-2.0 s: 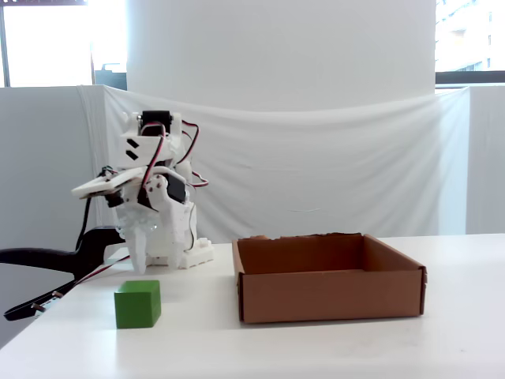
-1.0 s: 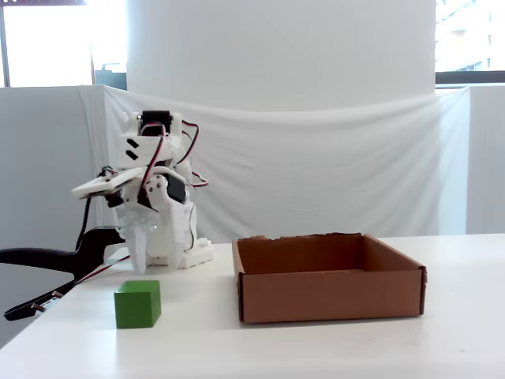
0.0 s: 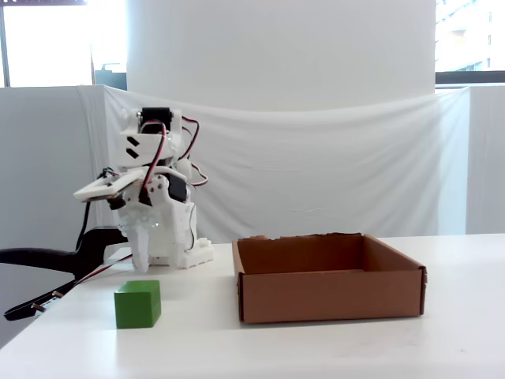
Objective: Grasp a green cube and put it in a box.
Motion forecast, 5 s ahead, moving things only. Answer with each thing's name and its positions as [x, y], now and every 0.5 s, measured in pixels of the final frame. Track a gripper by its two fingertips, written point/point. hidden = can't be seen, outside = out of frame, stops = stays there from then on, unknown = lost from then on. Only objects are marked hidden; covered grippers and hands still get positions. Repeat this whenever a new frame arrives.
green cube: [138, 304] [138, 304] [138, 304] [138, 304] [138, 302] [138, 298] [138, 294] [198, 234] [294, 229] [297, 272] [295, 272]
gripper: [152, 304]/[162, 303] [140, 278]/[161, 277] [125, 301]/[152, 300] [123, 324]/[156, 322] [124, 345]/[151, 343] [131, 349]/[143, 348] [135, 335]/[145, 334] [187, 274]/[198, 273] [279, 261]/[289, 259] [285, 297]/[297, 294] [269, 271]/[287, 267]

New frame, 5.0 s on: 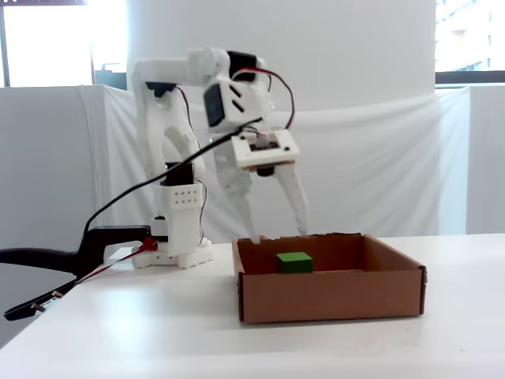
gripper: [269, 271]/[287, 267] [162, 268]/[173, 266] [148, 295]/[157, 294] [148, 304]/[156, 304] [148, 304]/[157, 304] [148, 304]/[157, 303] [149, 304]/[156, 303] [149, 305]/[161, 304] stops

